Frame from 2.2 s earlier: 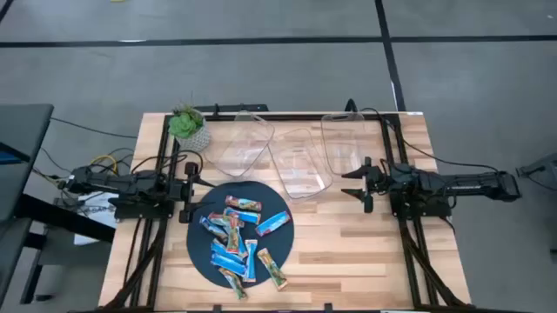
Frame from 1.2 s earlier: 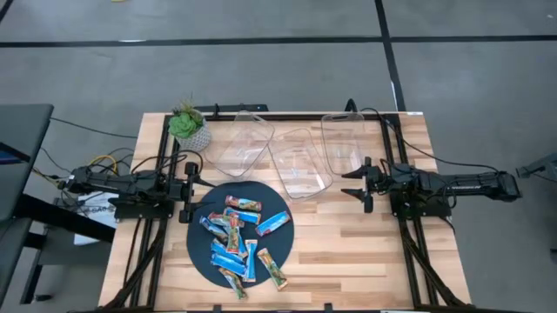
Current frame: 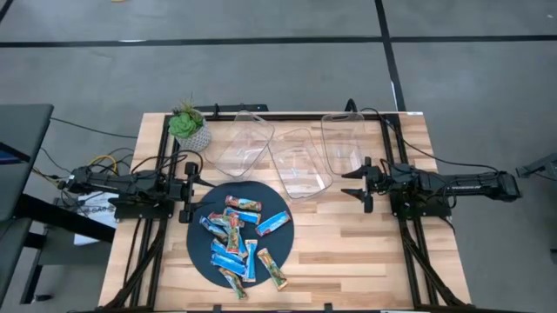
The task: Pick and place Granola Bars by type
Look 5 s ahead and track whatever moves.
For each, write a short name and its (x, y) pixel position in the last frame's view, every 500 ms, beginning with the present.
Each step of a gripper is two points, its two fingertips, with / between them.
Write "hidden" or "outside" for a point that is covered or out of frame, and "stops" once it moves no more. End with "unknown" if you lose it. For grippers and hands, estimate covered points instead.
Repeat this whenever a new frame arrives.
blue granola bar: (273, 223) (273, 223) (273, 223) (273, 223) (273, 223) (273, 223) (273, 223) (276, 224) (290, 230) (308, 222) (309, 193)
robot's left gripper: (218, 189)/(216, 203) (219, 190)/(217, 204) (235, 183)/(236, 196) (262, 203)/(263, 217) (270, 218)/(274, 231) (268, 218)/(272, 230) (268, 221)/(272, 231) (271, 225)/(272, 228) (286, 236)/(287, 239) (308, 223)/(308, 227) (308, 197)/(309, 201)

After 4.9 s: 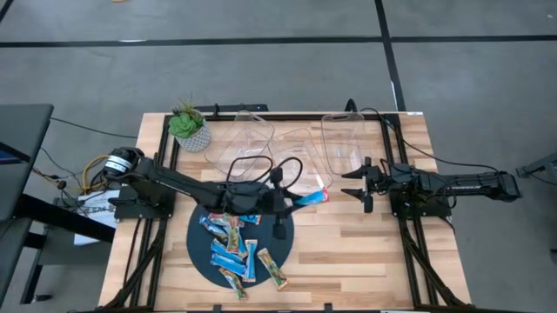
blue granola bar: (310, 199) (304, 167) (267, 113) (256, 130) (248, 143) (245, 152) (243, 158) stops
robot's left gripper: (309, 200)/(309, 204) (301, 165)/(302, 168) (261, 113)/(263, 115) (253, 118)/(254, 121) (239, 144)/(240, 146) (236, 146)/(240, 151) (245, 146)/(250, 155) (257, 176)/(257, 187) (239, 213)/(235, 224) (230, 232)/(222, 240) (236, 237)/(227, 243)

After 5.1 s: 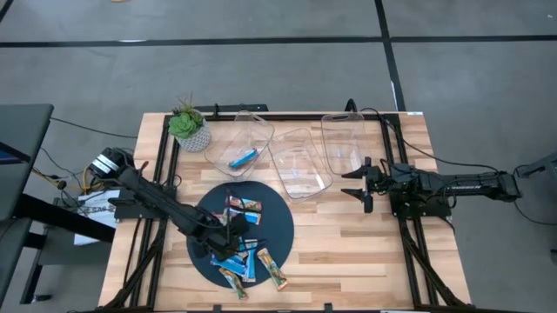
green and red granola bar: hidden hidden hidden (237, 239) (255, 224) (264, 168) (250, 138) hidden hidden hidden hidden
robot's left gripper: (237, 237)/(228, 243) (240, 237)/(231, 242) (237, 239)/(233, 241) (239, 242)/(239, 243) (262, 219)/(261, 219) (269, 156)/(269, 156) (253, 125)/(253, 125) (244, 140)/(244, 140) (239, 151)/(240, 152) (242, 151)/(244, 157) (262, 160)/(262, 167)

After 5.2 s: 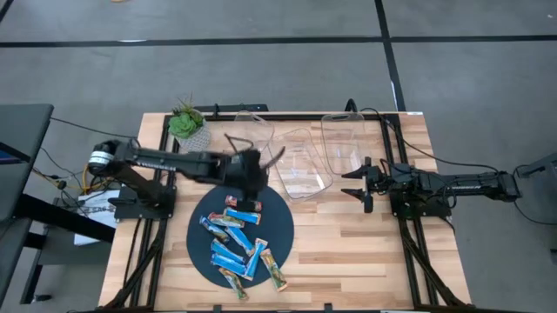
green and red granola bar: (244, 203) hidden hidden hidden hidden hidden hidden (272, 196) (269, 185) hidden hidden
robot's left gripper: (266, 181)/(265, 189) (257, 217)/(255, 225) (256, 210)/(255, 217) (252, 204)/(251, 211) (250, 203)/(249, 209) (251, 203)/(251, 207) (263, 211)/(263, 212) (283, 195)/(283, 196) (278, 184)/(278, 184) (251, 146)/(251, 146) (240, 149)/(240, 149)

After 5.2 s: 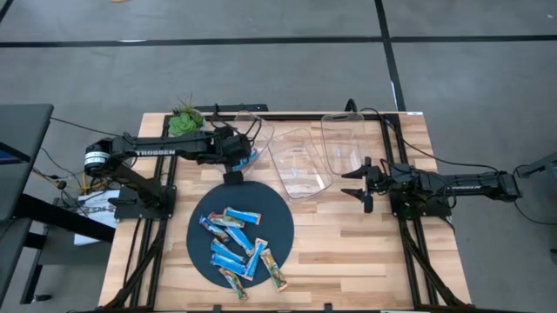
green and red granola bar with blue back: (226, 220) (226, 220) (226, 220) hidden hidden hidden hidden hidden hidden (235, 202) (240, 168)
robot's left gripper: (238, 156)/(238, 156) (237, 156)/(239, 162) (244, 164)/(245, 171) (248, 196)/(246, 203) (233, 217)/(231, 224) (228, 220)/(226, 227) (224, 217)/(223, 223) (227, 217)/(226, 222) (228, 219)/(228, 220) (240, 202)/(240, 203) (246, 162)/(247, 164)

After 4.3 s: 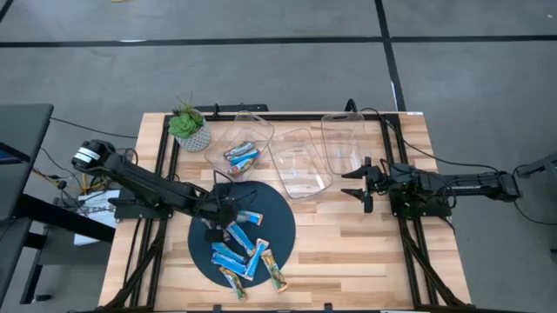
green and red granola bar with blue back: (230, 217) (244, 179) (233, 152) (232, 156) (231, 160) stops
robot's left gripper: (233, 215)/(233, 216) (247, 177)/(247, 178) (235, 151)/(236, 152) (227, 154)/(227, 155) (227, 155)/(229, 160) (244, 162)/(245, 170) (245, 206)/(243, 214) (245, 213)/(243, 220) (245, 208)/(243, 218) stops

